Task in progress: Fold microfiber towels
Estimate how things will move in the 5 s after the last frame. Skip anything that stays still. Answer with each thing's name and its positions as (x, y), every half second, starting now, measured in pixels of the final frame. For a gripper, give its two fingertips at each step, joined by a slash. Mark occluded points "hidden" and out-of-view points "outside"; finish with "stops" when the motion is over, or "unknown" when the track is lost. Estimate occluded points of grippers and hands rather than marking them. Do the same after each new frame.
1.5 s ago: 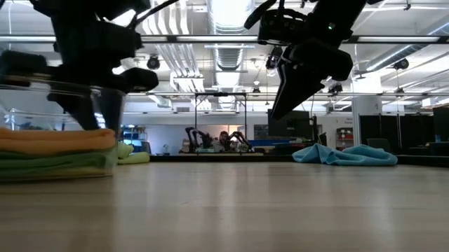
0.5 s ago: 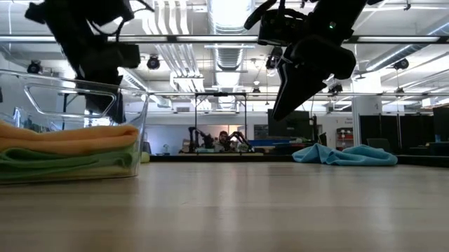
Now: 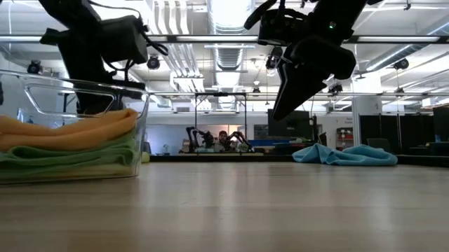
blue microfiber towel: (344, 155) (344, 155) (344, 155) (344, 155) (344, 155) (344, 155) (338, 154) (322, 148) (315, 146) (305, 137) (294, 132)
clear plastic bin: (66, 129) (68, 129) (70, 129) (72, 129) (72, 129) (72, 129) (72, 129) (72, 129) (50, 129) (39, 130) (39, 130)
folded orange towel: (63, 134) (65, 136) (67, 137) (69, 139) (69, 139) (69, 139) (69, 139) (69, 139) (46, 137) (35, 136) (35, 136)
folded green towel: (63, 158) (65, 160) (67, 161) (69, 162) (69, 162) (69, 162) (69, 162) (69, 162) (47, 160) (36, 158) (36, 158)
robot's left gripper: (117, 150)/(118, 153) (122, 107)/(124, 105) (131, 136)/(132, 133) (129, 112)/(127, 109) (163, 42)/(166, 36) (163, 50)/(166, 45) (165, 55)/(168, 51) (193, 104)/(195, 101) (113, 113)/(110, 110) (219, 45)/(222, 38) (259, 77)/(273, 78)
robot's right gripper: (276, 118)/(274, 116) (282, 99)/(283, 96) (280, 101)/(281, 98) (298, 103)/(299, 100) (323, 130)/(329, 127) (330, 150)/(339, 146) (320, 149)/(320, 149) (308, 121)/(308, 121) (312, 121)/(312, 121) (295, 98)/(295, 98) (282, 74)/(282, 74)

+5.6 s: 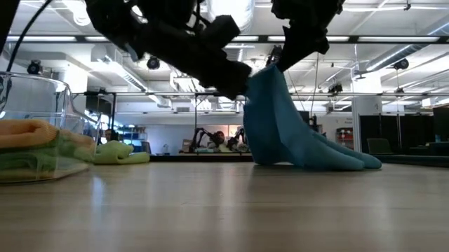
blue microfiber towel: (290, 131) (254, 136) (223, 128) (219, 128) (228, 123) (240, 119) (245, 120) (230, 125) (230, 126) (234, 125) (266, 109)
robot's left gripper: (248, 87)/(249, 87) (208, 58)/(208, 58) (203, 43)/(203, 43) (196, 62)/(196, 62) (217, 42)/(217, 42) (212, 47)/(212, 47) (209, 47)/(209, 47) (207, 49)/(207, 49) (207, 51)/(207, 51) (202, 58)/(202, 58) (195, 39)/(195, 39)
robot's right gripper: (279, 71)/(279, 71) (292, 85)/(291, 89) (255, 169)/(261, 164) (284, 143)/(289, 138) (239, 79)/(244, 84) (227, 130)/(238, 125) (303, 88)/(311, 81) (308, 112)/(310, 111) (326, 166)/(324, 163) (323, 168)/(323, 168) (339, 78)/(339, 78)

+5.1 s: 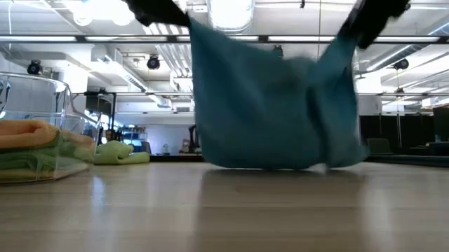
blue microfiber towel: (273, 106) (275, 122) (279, 141) (272, 128) (261, 106) (266, 115) (276, 139) (280, 149) (284, 146) (286, 157) (279, 159)
robot's left gripper: (193, 26)/(193, 26) (167, 6)/(167, 6) (193, 98)/(193, 98) (196, 89)/(196, 89) (175, 25)/(175, 25) (165, 15)/(165, 15) (176, 101)/(176, 101) (169, 128)/(169, 128) (161, 124)/(161, 124) (156, 152)/(156, 152) (158, 147)/(158, 147)
robot's right gripper: (347, 42)/(347, 42) outside (352, 100)/(352, 100) (331, 78)/(331, 78) (349, 41)/(349, 41) (357, 22)/(357, 22) (347, 94)/(347, 94) (373, 113)/(373, 113) (410, 125)/(410, 125) (419, 140)/(419, 140) (419, 141)/(418, 141)

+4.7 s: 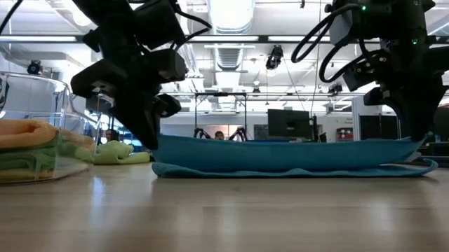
blue microfiber towel: (286, 157) (275, 161) (272, 162) (288, 168) (303, 169) (302, 169) (302, 169) (302, 169) (312, 170) (309, 170) (291, 169)
robot's left gripper: (155, 150)/(155, 150) (154, 147)/(154, 147) (154, 133)/(153, 133) (182, 132)/(172, 130) (201, 189)/(197, 194) (192, 194)/(188, 198) (191, 193)/(188, 198) (192, 192)/(188, 196) (193, 189)/(190, 192) (194, 186)/(190, 190) (196, 161)/(192, 161)
robot's right gripper: (419, 141)/(419, 141) (426, 140)/(421, 141) (387, 135)/(378, 137) (365, 177)/(358, 175) (379, 158)/(367, 158) (433, 181)/(413, 180) (419, 167)/(409, 165) (443, 158)/(428, 159) outside outside/(439, 184) (404, 151)/(398, 146)

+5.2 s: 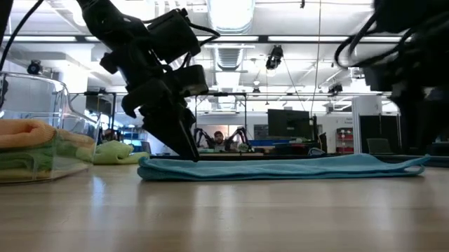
blue microfiber towel: (284, 168) (284, 168) (283, 168) (286, 167) (299, 167) (309, 167) (310, 168) (306, 168) (285, 170) (269, 172) (264, 172)
robot's left gripper: (197, 160)/(193, 160) (196, 161)/(192, 161) (193, 163)/(188, 162) (198, 144)/(194, 142) (200, 143)/(196, 141) (199, 144)/(195, 141) (227, 144)/(220, 138) (226, 179)/(216, 175) (201, 187)/(186, 181) (172, 180)/(155, 172) (219, 155)/(216, 156)
robot's right gripper: (421, 148)/(412, 145) (434, 160)/(419, 156) (431, 169)/(419, 165) (436, 138)/(436, 138) (421, 120)/(421, 120) outside outside (397, 157)/(388, 153) (382, 165)/(377, 162) (372, 164)/(367, 162) (349, 153)/(344, 154)

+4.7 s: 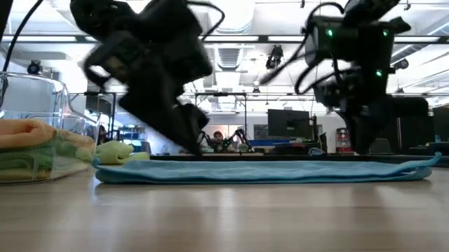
blue microfiber towel: (264, 172) (264, 172) (260, 179) (260, 179) (247, 183) (244, 185) (311, 181) (365, 177) (365, 177) (362, 177) (349, 170)
robot's left gripper: (196, 158)/(181, 150) (209, 171)/(206, 172) (242, 137)/(236, 132) (271, 155)/(273, 157) (273, 171)/(275, 173) (287, 145)/(292, 146) (284, 167)/(290, 168) (267, 129)/(272, 129) (213, 119)/(218, 115) (210, 129)/(216, 125) (220, 140)/(230, 136)
robot's right gripper: (361, 154)/(357, 152) (372, 165)/(366, 166) (309, 142)/(307, 139) (351, 158)/(348, 157) (378, 176)/(374, 174) (351, 174)/(349, 172) (342, 160)/(339, 157) (312, 141)/(309, 137) (303, 167)/(297, 165) (297, 172)/(294, 171) (284, 139)/(284, 139)

